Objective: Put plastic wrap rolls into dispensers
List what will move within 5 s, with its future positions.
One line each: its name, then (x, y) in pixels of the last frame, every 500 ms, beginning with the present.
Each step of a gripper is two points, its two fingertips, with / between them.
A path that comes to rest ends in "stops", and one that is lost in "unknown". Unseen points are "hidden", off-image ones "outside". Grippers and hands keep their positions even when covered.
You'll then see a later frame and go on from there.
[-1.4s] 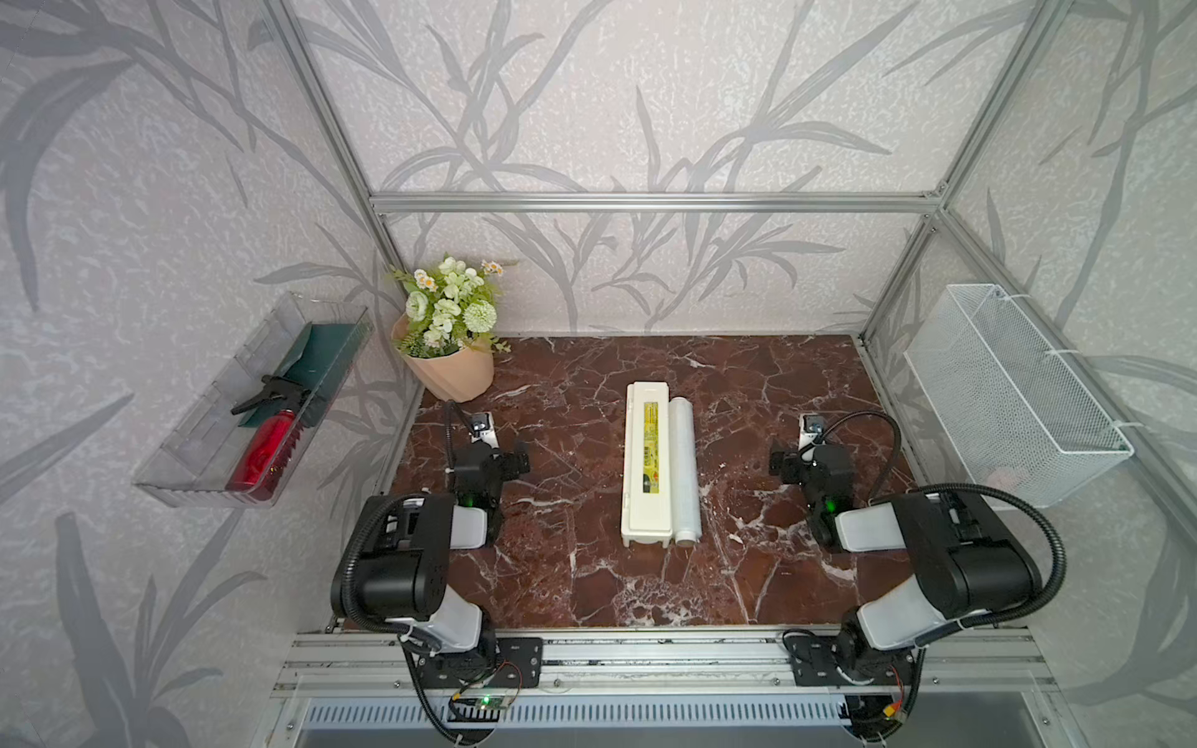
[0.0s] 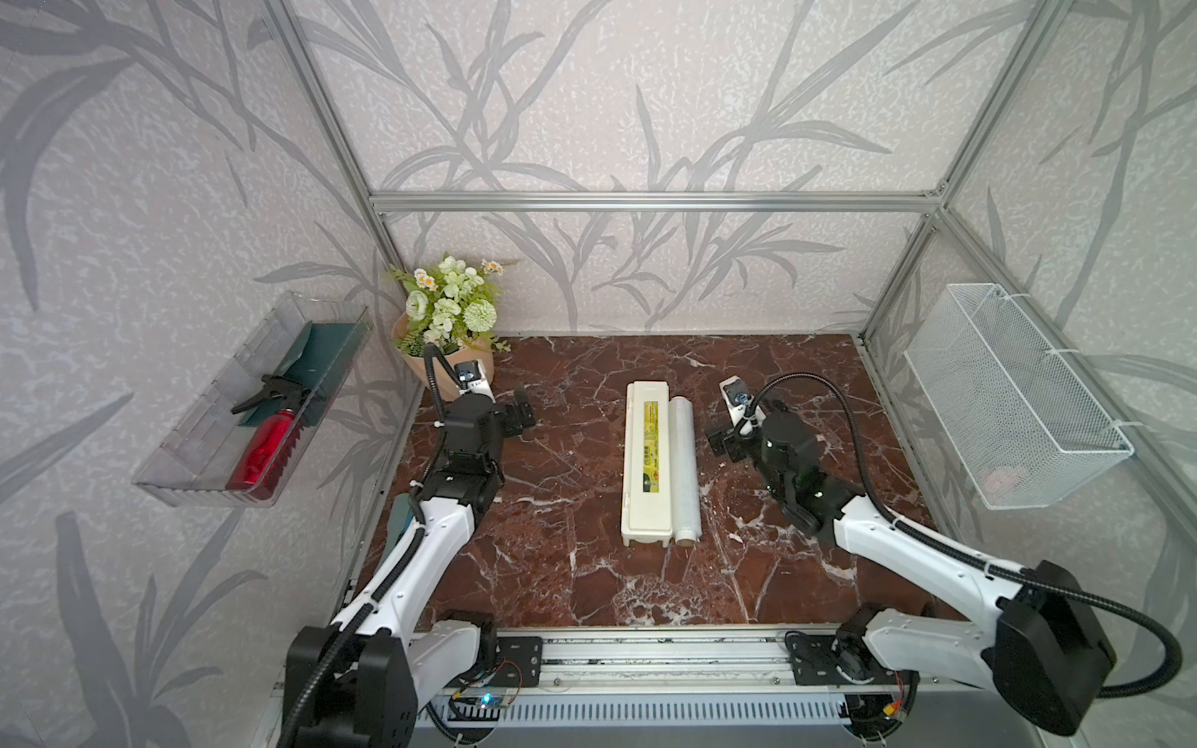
cream dispenser base tray: (647, 466) (646, 466) (644, 466) (644, 465) (644, 465) (645, 464) (645, 464) (646, 463) (647, 453) (649, 422) (647, 421)
cream dispenser lid with yellow label: (647, 458) (646, 458) (644, 458) (644, 458) (644, 457) (645, 457) (645, 456) (646, 456) (647, 445) (649, 413) (648, 412)
robot's left gripper: (471, 398)/(520, 387) (507, 438)/(554, 428) (524, 459)/(569, 450) (527, 475)/(571, 466) (532, 485)/(573, 478) (543, 485)/(580, 483) (549, 484)/(587, 485) (550, 485)/(587, 487) (563, 486)/(599, 493) (587, 483)/(625, 508) (595, 468)/(635, 496)
robot's right gripper: (709, 413)/(756, 391) (665, 448)/(709, 437) (631, 488)/(677, 478) (619, 493)/(666, 487) (620, 493)/(669, 494) (620, 485)/(668, 487) (620, 496)/(668, 496) (622, 495)/(667, 495) (625, 479)/(668, 482) (620, 428)/(660, 440) (616, 429)/(655, 444)

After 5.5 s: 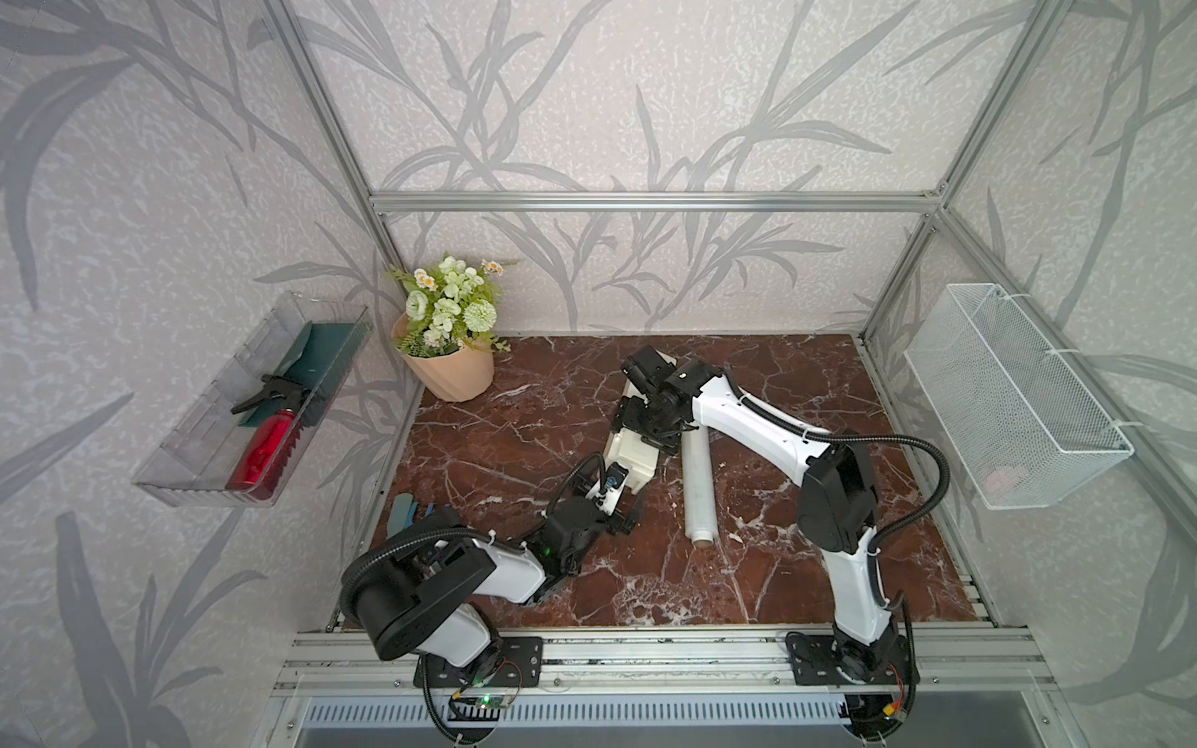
white plastic wrap roll: (696, 467) (696, 467) (692, 467) (687, 467) (683, 467) (675, 467) stops

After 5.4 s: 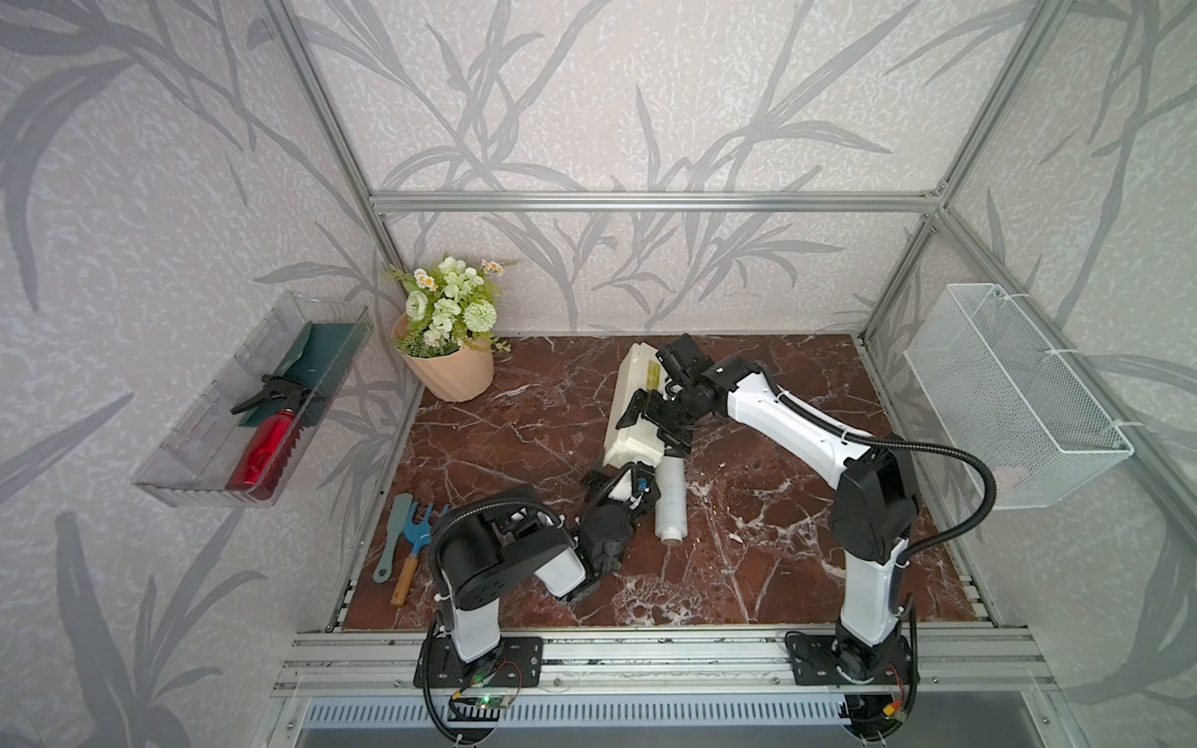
robot's right gripper: (619, 427)/(654, 451) (618, 425)/(653, 451) (612, 437)/(649, 460) (611, 438)/(648, 461) (614, 437)/(650, 461) (629, 427)/(647, 440) (616, 427)/(655, 449) (604, 436)/(646, 455) stops

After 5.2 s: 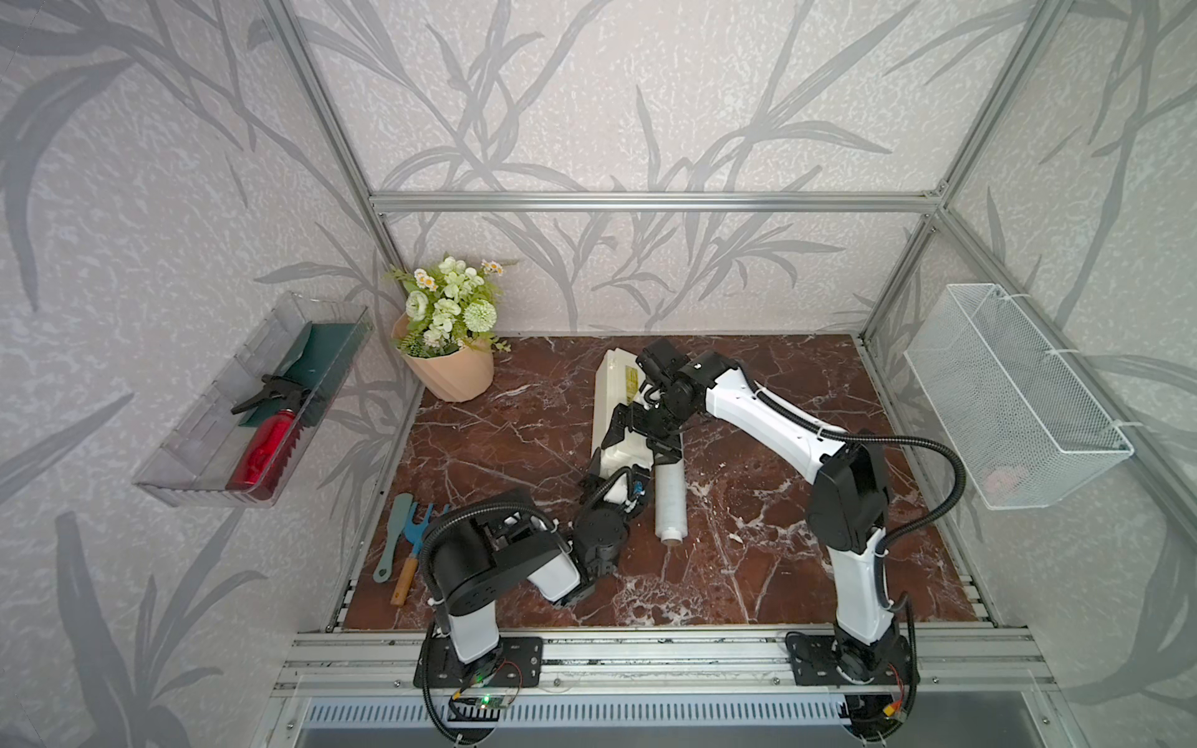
robot's right gripper: (605, 445)/(644, 462) (608, 443)/(646, 462) (616, 438)/(652, 460) (643, 403)/(661, 419) (646, 424)/(668, 455) (634, 422)/(640, 449) (629, 430)/(632, 453) (626, 431)/(627, 444) stops

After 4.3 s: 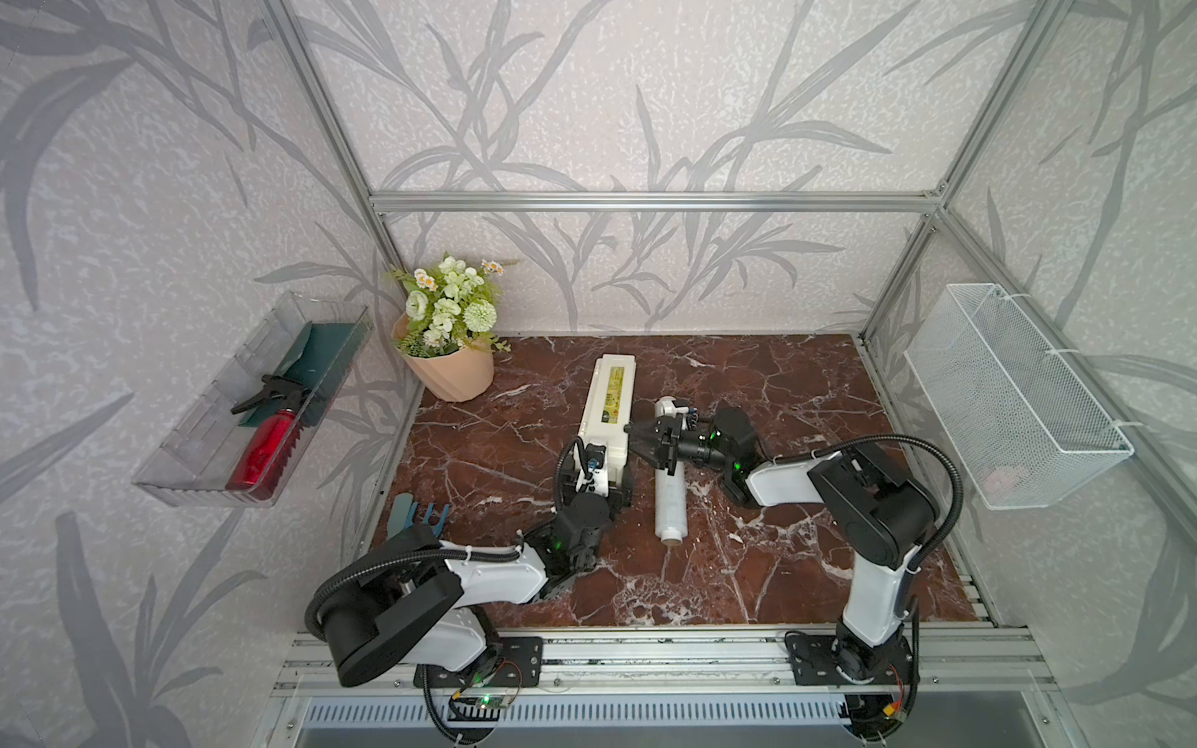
cream dispenser lid with yellow label: (610, 411) (606, 413) (610, 413) (613, 413) (617, 413) (620, 412) (625, 399) (634, 373) (649, 362) (664, 363) (670, 365)
robot's left gripper: (584, 452)/(627, 459) (580, 454)/(623, 460) (583, 452)/(626, 457) (585, 452)/(628, 457) (591, 456)/(633, 464) (593, 457)/(634, 466) (592, 457)/(634, 467) (592, 458)/(633, 468) (592, 460)/(633, 471) (583, 472)/(625, 480) (572, 495)/(618, 503)
robot's right gripper: (625, 428)/(624, 441) (621, 429)/(620, 441) (623, 422)/(622, 434) (626, 421)/(624, 434) (632, 431)/(631, 444) (634, 429)/(633, 442) (637, 427)/(636, 440) (644, 410)/(640, 424) (664, 402)/(657, 427) (687, 402)/(687, 426) (685, 421)/(704, 443)

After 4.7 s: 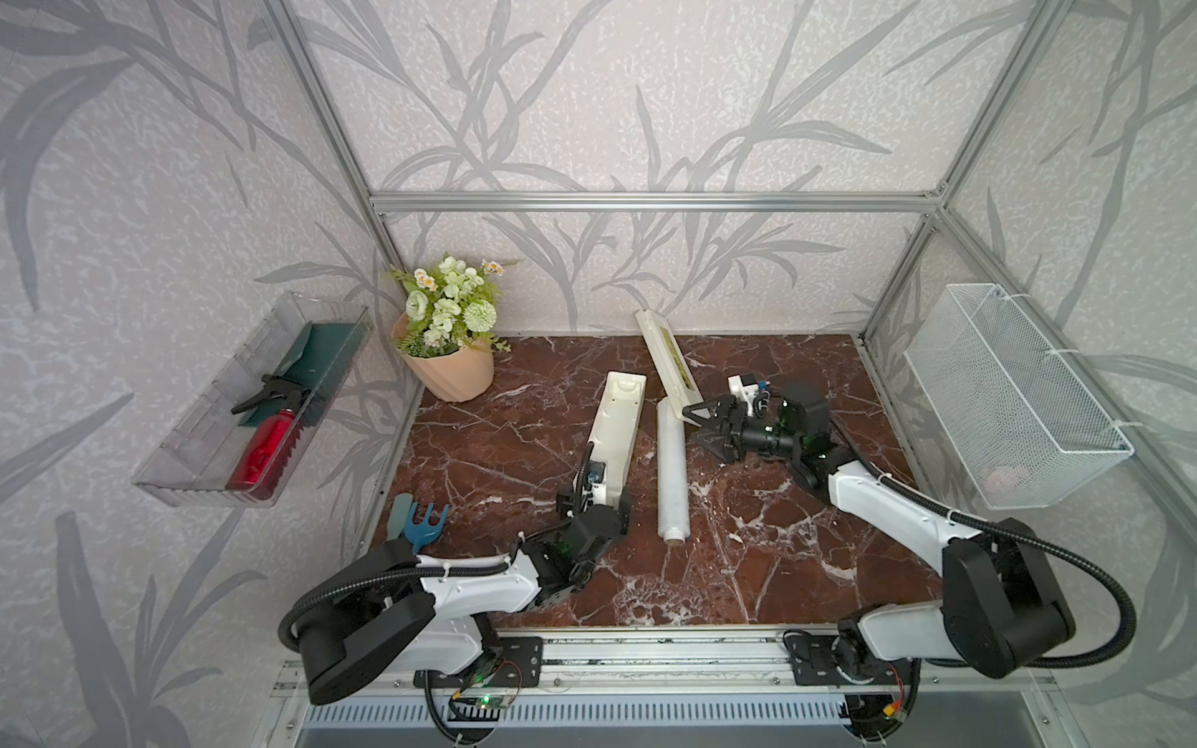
cream dispenser base tray: (613, 441) (610, 445) (607, 448) (604, 451) (604, 451) (604, 451) (604, 451) (604, 451) (603, 451) (620, 461) (632, 465)
white plastic wrap roll: (671, 467) (672, 467) (673, 467) (673, 467) (668, 467) (665, 470) (652, 464) (626, 445) (606, 450) (620, 463) (633, 468)
robot's left gripper: (579, 482)/(621, 489) (564, 505)/(610, 513) (569, 485)/(618, 490) (536, 466)/(584, 461) (545, 470)/(589, 464) (558, 481)/(597, 474) (568, 495)/(603, 483) (564, 490)/(602, 477) (527, 475)/(569, 461) (531, 483)/(572, 469) (540, 482)/(580, 470)
robot's right gripper: (685, 411)/(692, 435) (686, 427)/(713, 445) (667, 455)/(705, 461) (658, 468)/(694, 470) (652, 471)/(678, 471) (652, 479)/(678, 479) (643, 459)/(670, 464) (608, 438)/(634, 442) (588, 439)/(614, 443) (598, 456)/(625, 457) (620, 466)/(647, 462)

